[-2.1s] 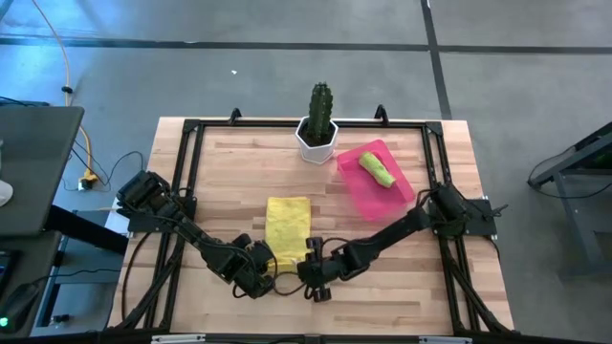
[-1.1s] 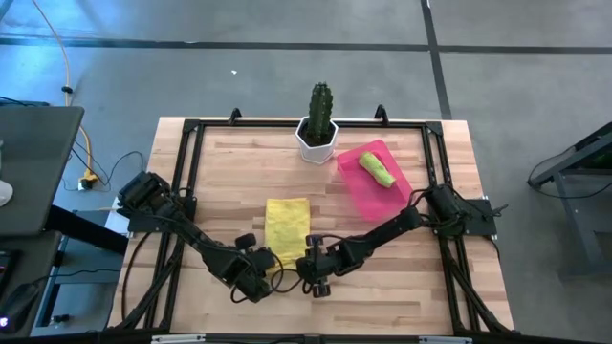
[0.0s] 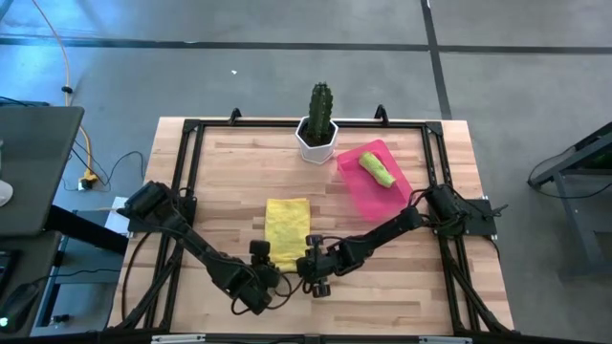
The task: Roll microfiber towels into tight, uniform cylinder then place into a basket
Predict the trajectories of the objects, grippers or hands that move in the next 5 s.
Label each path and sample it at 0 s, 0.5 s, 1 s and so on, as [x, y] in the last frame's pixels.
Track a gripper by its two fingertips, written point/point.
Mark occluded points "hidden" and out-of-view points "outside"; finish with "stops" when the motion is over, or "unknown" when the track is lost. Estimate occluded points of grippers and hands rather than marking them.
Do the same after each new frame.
yellow microfiber towel: [288, 234] [286, 236] [289, 243] [293, 246] [293, 244] [292, 243] stops
robot's left gripper: [273, 264]/[272, 274] [268, 272]/[268, 276] [265, 279]/[265, 279] [270, 272]/[270, 272] [271, 268]/[271, 269] [270, 269]/[270, 269] [270, 269]/[270, 269] [270, 269]/[270, 269] [270, 269]/[270, 269] [270, 270]/[270, 270] [270, 280]/[270, 281]
robot's right gripper: [305, 273]/[304, 263] [305, 272]/[305, 265] [305, 278]/[304, 278] [306, 286]/[306, 286] [309, 279]/[309, 275] [312, 291]/[310, 284] [308, 282]/[307, 275] [310, 281]/[307, 268] [310, 288]/[308, 275] [308, 276]/[306, 263] [308, 268]/[308, 264]

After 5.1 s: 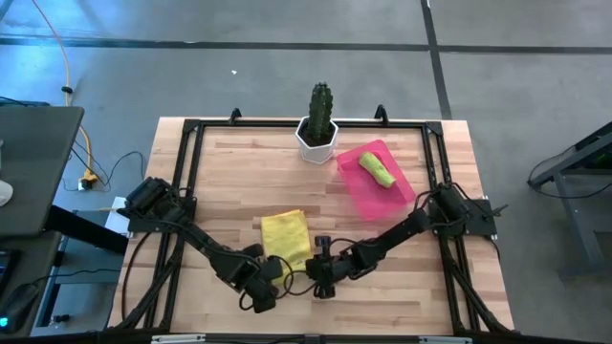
robot's left gripper: [269, 281]/[269, 282] [259, 275]/[259, 279] [273, 287]/[273, 291] [280, 274]/[279, 279] [276, 268]/[276, 273] [270, 286]/[270, 286] [278, 281]/[278, 281] stops
robot's right gripper: [309, 267]/[309, 266] [306, 274]/[307, 274] [306, 274]/[306, 274] [306, 272]/[306, 272] [306, 273]/[306, 271] [318, 285]/[315, 279] [314, 288]/[311, 281] [314, 284]/[310, 274] [328, 275]/[324, 267] [319, 274]/[317, 265] [313, 293]/[309, 283]

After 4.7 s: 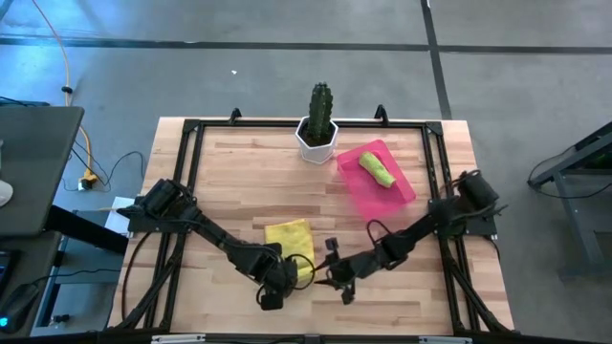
yellow microfiber towel: [291, 250] [292, 250] [291, 251] [289, 252] [292, 258] [293, 260] [294, 260] [298, 265] [303, 269] [311, 268] [319, 265]
robot's left gripper: [280, 280]/[280, 280] [281, 279]/[281, 279] [281, 280]/[281, 280] [280, 287]/[280, 288] [279, 281]/[279, 286] [274, 290]/[273, 295] [280, 284]/[279, 291] [285, 273]/[284, 284] [284, 287]/[284, 297] [301, 289]/[301, 299] [309, 284]/[310, 294]
robot's right gripper: [314, 281]/[311, 272] [312, 289]/[308, 278] [311, 274]/[308, 264] [311, 270]/[310, 265] [313, 276]/[313, 276] [315, 278]/[315, 278] [313, 275]/[314, 275] [315, 279]/[315, 278] [326, 281]/[324, 274] [330, 294]/[326, 284] [331, 287]/[327, 277]

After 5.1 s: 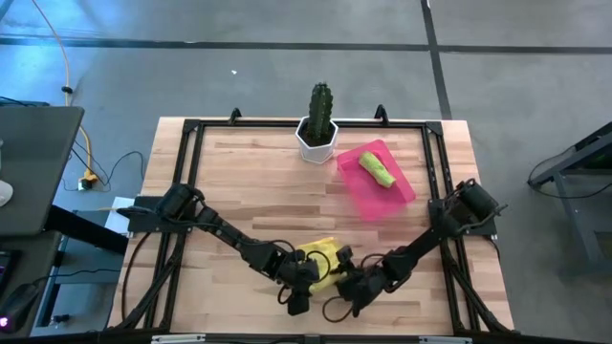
robot's left gripper: [309, 284]/[310, 294] [311, 283]/[312, 292] [315, 279]/[317, 288] [309, 286]/[307, 295] [311, 266]/[308, 276] [310, 277]/[307, 286] [304, 286]/[304, 288] stops
robot's right gripper: [333, 282]/[330, 273] [339, 283]/[338, 276] [340, 276]/[340, 276] [341, 281]/[341, 281] [338, 283]/[338, 283] [338, 283]/[338, 282] [341, 281]/[340, 271] [338, 288]/[336, 279] [331, 282]/[329, 273] [329, 279]/[327, 271] [327, 277]/[323, 262]

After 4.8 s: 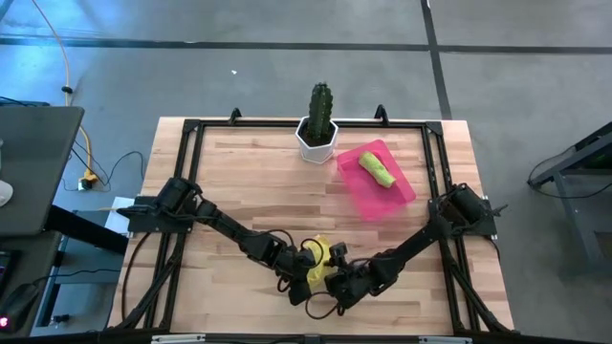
robot's left gripper: [305, 285]/[305, 286] [307, 289]/[307, 290] [295, 277]/[296, 281] [288, 285]/[287, 293] [300, 276]/[298, 287] [303, 272]/[302, 281] [301, 283]/[301, 284] stops
robot's right gripper: [328, 278]/[324, 264] [326, 273]/[324, 263] [329, 272]/[328, 271] [327, 279]/[327, 279] [325, 277]/[325, 277] [325, 276]/[325, 276] [332, 278]/[332, 271] [338, 282]/[336, 273] [338, 289]/[336, 281] [334, 287]/[331, 279] [330, 289]/[326, 277]

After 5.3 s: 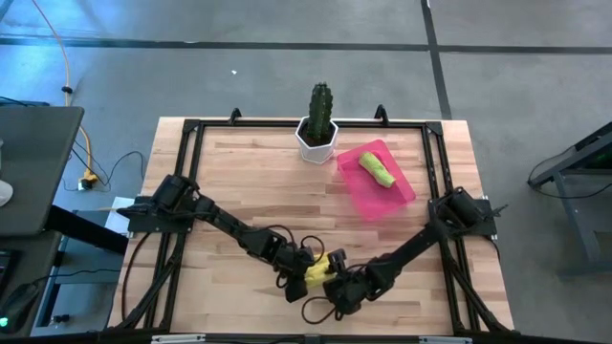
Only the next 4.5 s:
yellow microfiber towel: [318, 270] [318, 274] [318, 278] [316, 283] [315, 289] [315, 291] [316, 291] [317, 289] stops
robot's left gripper: [305, 282]/[305, 283] [310, 296]/[310, 299] [303, 293]/[302, 299] [290, 285]/[289, 292] [298, 297]/[297, 304] [305, 293]/[303, 301] [308, 289]/[306, 300] [301, 293]/[302, 302] stops
robot's right gripper: [330, 287]/[326, 273] [330, 276]/[330, 273] [335, 283]/[335, 283] [335, 290]/[335, 290] [335, 296]/[335, 296] [334, 297]/[334, 297] [334, 297]/[334, 295] [332, 291]/[331, 283] [327, 290]/[325, 282] [327, 302]/[323, 290]

